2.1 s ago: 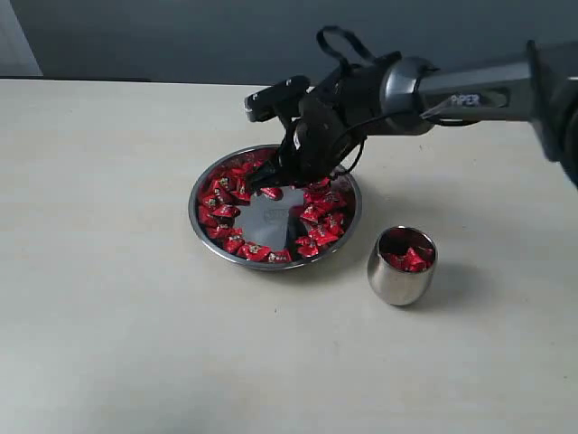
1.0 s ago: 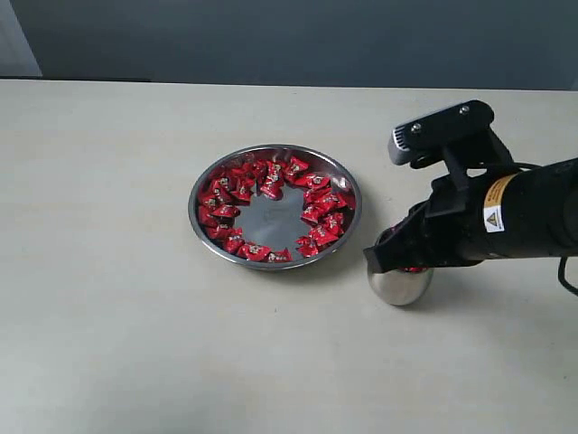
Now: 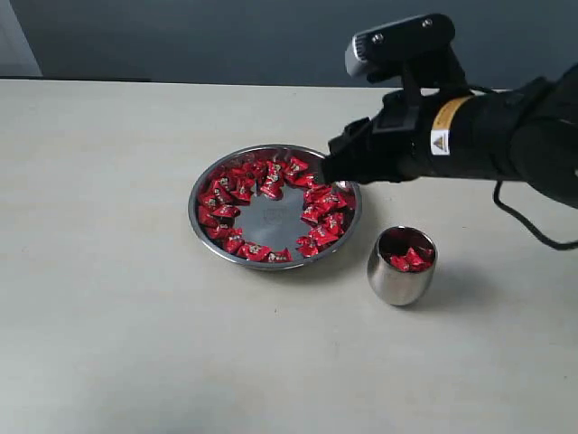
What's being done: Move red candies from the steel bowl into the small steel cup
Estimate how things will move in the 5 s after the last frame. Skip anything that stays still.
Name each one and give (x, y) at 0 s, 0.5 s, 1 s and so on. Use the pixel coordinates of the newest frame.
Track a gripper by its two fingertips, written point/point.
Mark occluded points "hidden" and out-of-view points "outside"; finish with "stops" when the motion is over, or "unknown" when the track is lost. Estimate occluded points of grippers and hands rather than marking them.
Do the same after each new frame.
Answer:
red wrapped candy: (272, 190) (272, 190) (272, 190) (278, 180) hidden hidden hidden hidden (406, 250) stops
robot's right gripper: (333, 154)/(361, 144) (262, 157)/(292, 147) (253, 179)/(282, 170) (272, 188)/(285, 184) (302, 163)/(319, 158) (391, 234)/(409, 228) (397, 239)/(415, 232) (393, 238)/(421, 227) (341, 164)/(369, 156) (250, 151)/(282, 141) (232, 181)/(262, 175)

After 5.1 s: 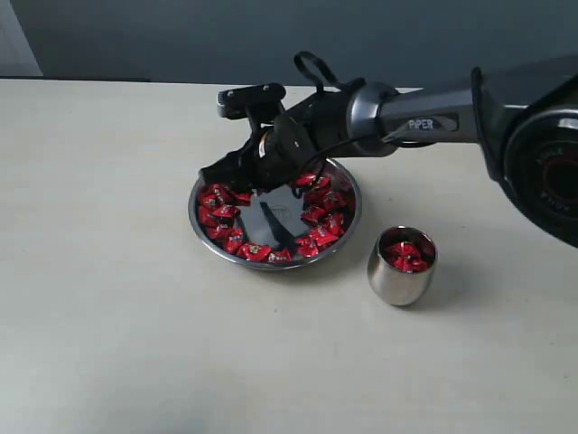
red wrapped candy: (242, 191) (243, 196) (256, 164) hidden hidden (406, 246) stops
red wrapped candy: (224, 184) hidden (233, 185) (233, 185) (233, 185) (233, 185) (233, 185) (233, 185) (233, 185) hidden (240, 171)
robot's right gripper: (230, 184)/(260, 179) (236, 192)/(249, 190) (237, 139)/(253, 136) (378, 194)/(395, 189) (399, 231)/(415, 226) (383, 247)/(423, 234) (318, 133)/(355, 127) (247, 173)/(279, 164) (219, 163)/(249, 159) (222, 191)/(251, 187) (240, 185)/(240, 185)

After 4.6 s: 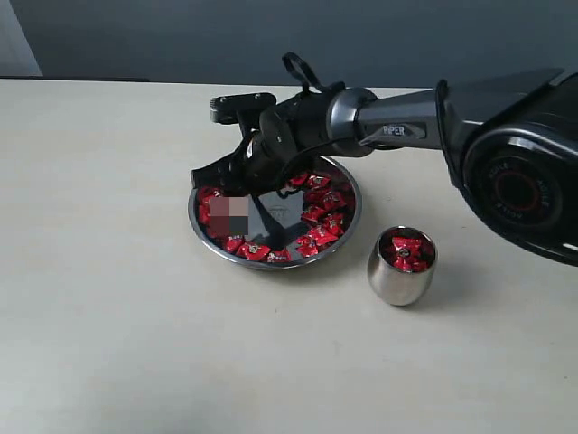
red wrapped candy: hidden (240, 171) hidden hidden hidden hidden (397, 254) stops
robot's right gripper: (223, 192)/(250, 188) (241, 172)/(241, 172) (349, 177)/(350, 177) (409, 249)/(409, 249) (399, 255)/(401, 255) (390, 248)/(412, 240) (364, 179)/(387, 173) (284, 128)/(306, 121) (231, 190)/(262, 183) (211, 204)/(241, 199) (206, 216)/(237, 212)

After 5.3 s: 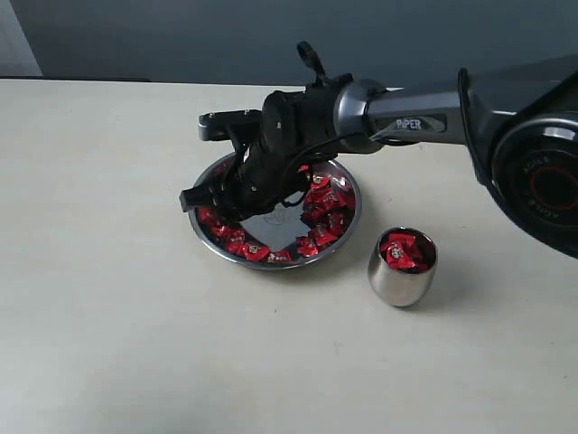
red wrapped candy: hidden (226, 203) hidden hidden hidden hidden (421, 251) stops
robot's right gripper: (215, 220)/(232, 218) (217, 195)/(217, 195) (309, 163)/(309, 163) (429, 241)/(429, 241) (428, 244)/(428, 244) (412, 242)/(429, 236) (313, 162)/(330, 157) (251, 162)/(279, 156) (232, 202)/(258, 194) (232, 218)/(258, 212) (232, 220)/(259, 215)

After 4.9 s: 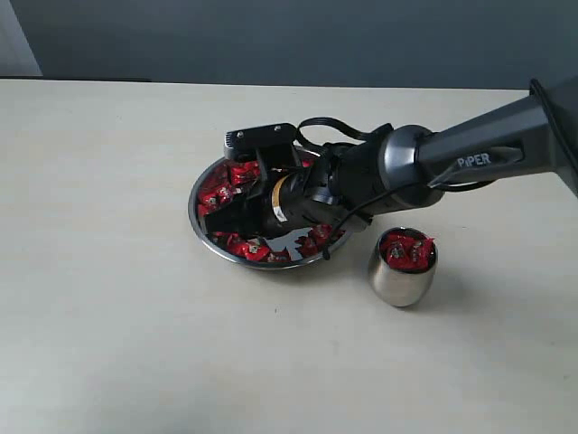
red wrapped candy: (236, 241) hidden hidden (377, 170) (410, 226) (413, 239) stops
robot's right gripper: (232, 220)/(259, 215) (223, 230)/(250, 225) (235, 230)/(238, 229) (308, 153)/(308, 153) (401, 211)/(401, 211) (409, 223)/(410, 222) (400, 223)/(413, 220) (382, 210)/(395, 206) (307, 190)/(331, 185) (257, 177)/(279, 172) (230, 171)/(251, 168)

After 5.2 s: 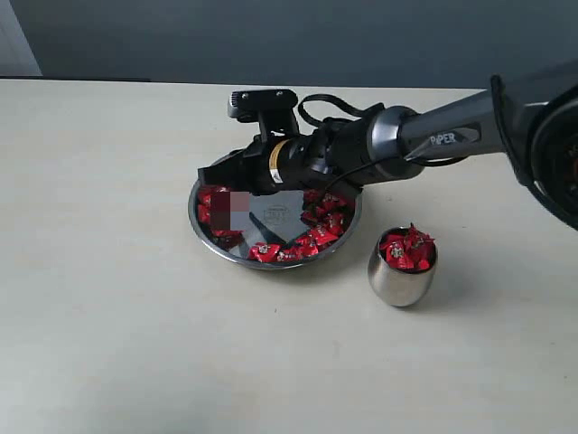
robot's right gripper: (225, 172)/(245, 171) (219, 181)/(239, 180) (211, 189)/(231, 188) (217, 194)/(238, 192) (218, 194)/(238, 192) (221, 191)/(242, 189) (224, 198)/(244, 196) (236, 199)/(237, 199) (247, 179)/(247, 179) (296, 210)/(320, 199) (294, 225)/(318, 214)

